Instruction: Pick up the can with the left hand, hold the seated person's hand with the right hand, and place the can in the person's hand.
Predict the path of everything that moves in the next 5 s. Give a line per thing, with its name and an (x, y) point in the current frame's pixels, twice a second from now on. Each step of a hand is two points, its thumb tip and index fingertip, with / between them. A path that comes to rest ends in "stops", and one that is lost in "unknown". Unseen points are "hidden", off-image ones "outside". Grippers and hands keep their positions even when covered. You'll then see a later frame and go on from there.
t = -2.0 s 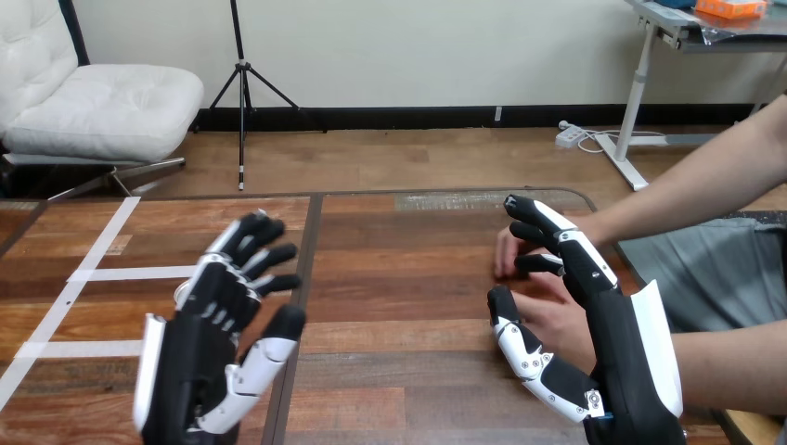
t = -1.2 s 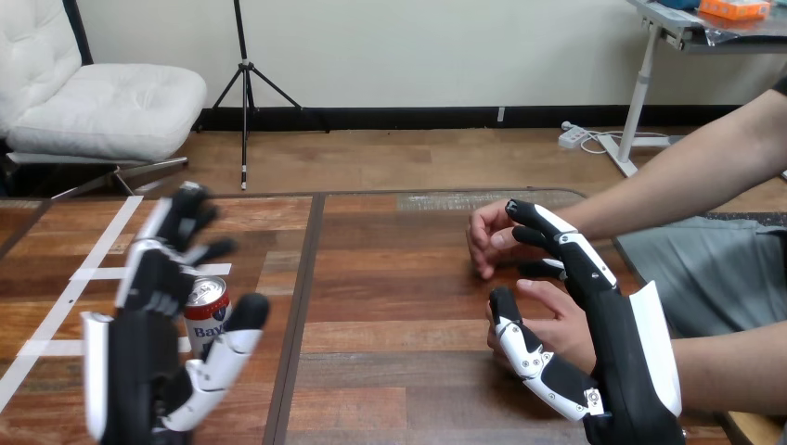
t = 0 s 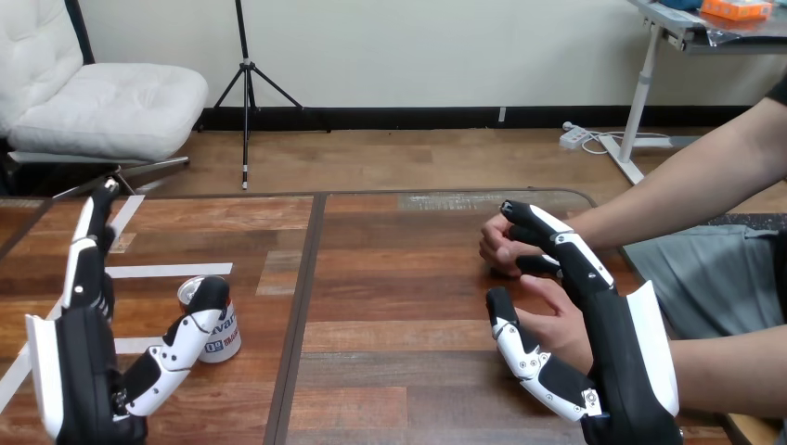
left robot hand: (218, 280)/(113, 181) (231, 288)/(115, 189) (245, 302)/(136, 211) (253, 317)/(162, 233) (250, 310)/(160, 231) (253, 301)/(163, 222) (260, 306)/(174, 228) (257, 310)/(171, 236) (250, 306)/(163, 236) stops

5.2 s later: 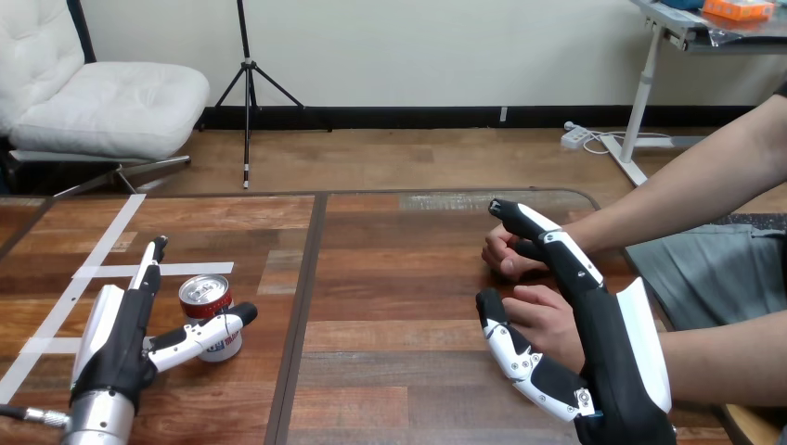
left robot hand: (251, 310)/(164, 238) (258, 312)/(171, 239) (267, 313)/(183, 238) (269, 312)/(187, 238) (268, 311)/(187, 240) (267, 313)/(192, 247) (262, 316)/(192, 254) (257, 318)/(193, 260) (249, 321)/(194, 267) (247, 327)/(197, 274) (255, 328)/(205, 274)

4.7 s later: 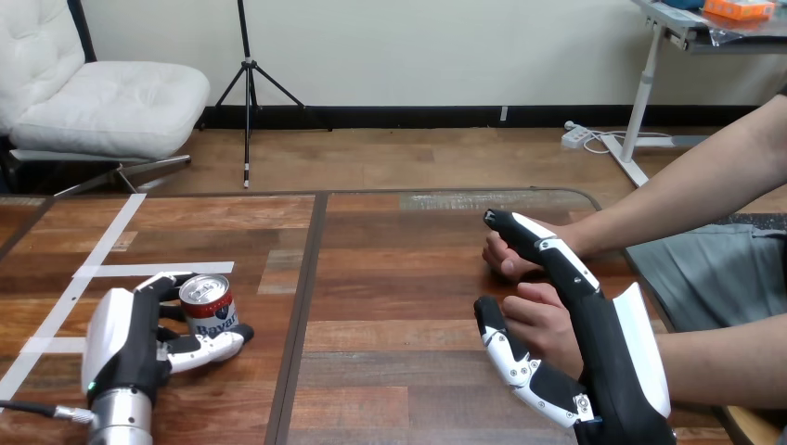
red and white can: (210, 318) (211, 317) (220, 316) (225, 316) (225, 316) (227, 319) (228, 321) (227, 321) (227, 320) (230, 317) (240, 305)
left robot hand: (248, 331)/(198, 278) (259, 327)/(210, 272) (271, 326)/(223, 268) (275, 322)/(228, 263) (266, 321)/(225, 268) (269, 319)/(228, 273) (271, 318)/(230, 277) (270, 319)/(230, 277) (271, 318)/(230, 276) (273, 314)/(231, 273) (283, 301)/(237, 262)

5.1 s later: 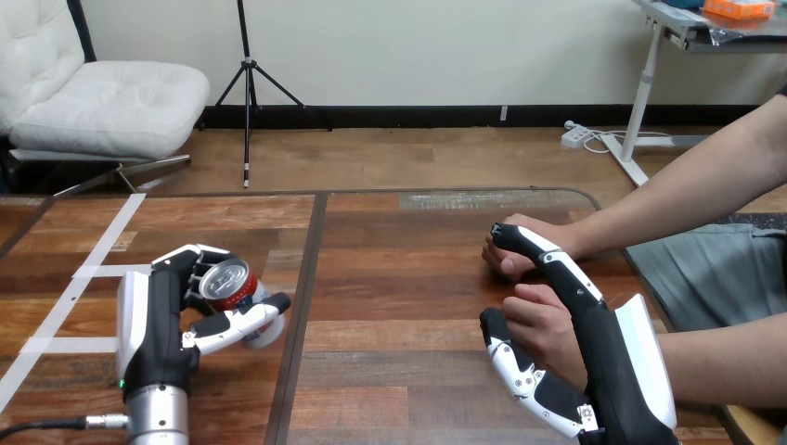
red and white can: (242, 302) (261, 301) (277, 298) (291, 287) (301, 273) (311, 275) (319, 280) (327, 284) (330, 285) stops
left robot hand: (285, 299)/(239, 259) (304, 300)/(257, 256) (320, 298)/(271, 252) (335, 288)/(284, 237) (347, 278)/(295, 221) (357, 281)/(305, 222) (365, 287)/(314, 228) (372, 291)/(321, 232) stops
right robot hand: (489, 312)/(494, 230) (489, 313)/(494, 232) (490, 314)/(495, 232) (491, 314)/(495, 232) (494, 313)/(501, 228) (501, 324)/(509, 227) (525, 361)/(529, 234) (548, 392)/(548, 241) (583, 405)/(567, 261) (601, 408)/(577, 274) (610, 409)/(582, 283)

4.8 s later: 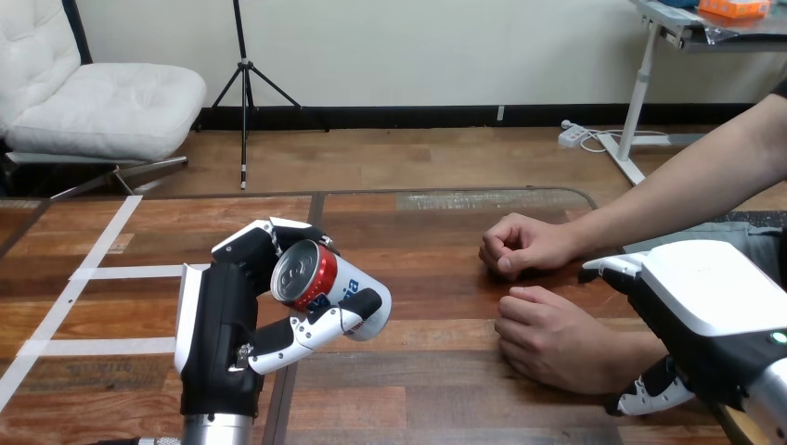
red and white can: (332, 290) (327, 289) (321, 287) (317, 286) stops
left robot hand: (376, 296)/(326, 236) (372, 295)/(321, 234) (367, 294)/(315, 233) (362, 293)/(309, 232) stops
right robot hand: (609, 407)/(580, 277) (613, 411)/(584, 293) (618, 419)/(589, 311) (622, 423)/(591, 323) (621, 420)/(591, 323) (624, 419)/(595, 321) (632, 421)/(605, 315) (641, 422)/(615, 310) (649, 420)/(628, 304) (656, 416)/(640, 302) (655, 423)/(638, 317)

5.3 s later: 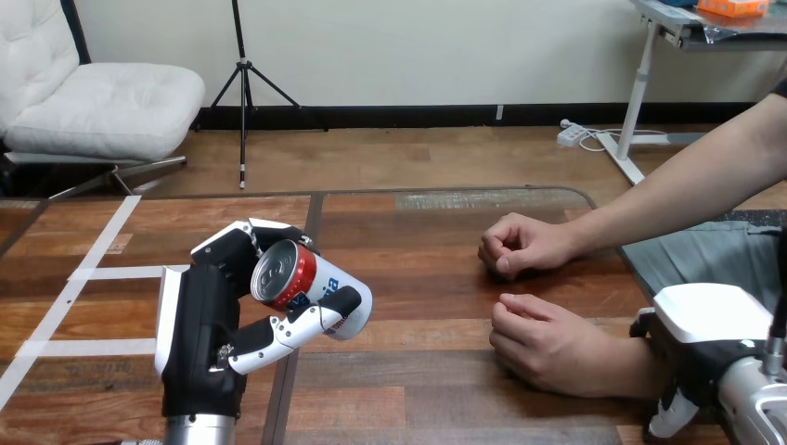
right robot hand: (648, 434)/(635, 332) (642, 427)/(626, 332) (623, 418)/(609, 329) (613, 407)/(599, 326) (607, 398)/(598, 323) (606, 395)/(600, 321) (606, 394)/(602, 321) (606, 392)/(605, 320) stops

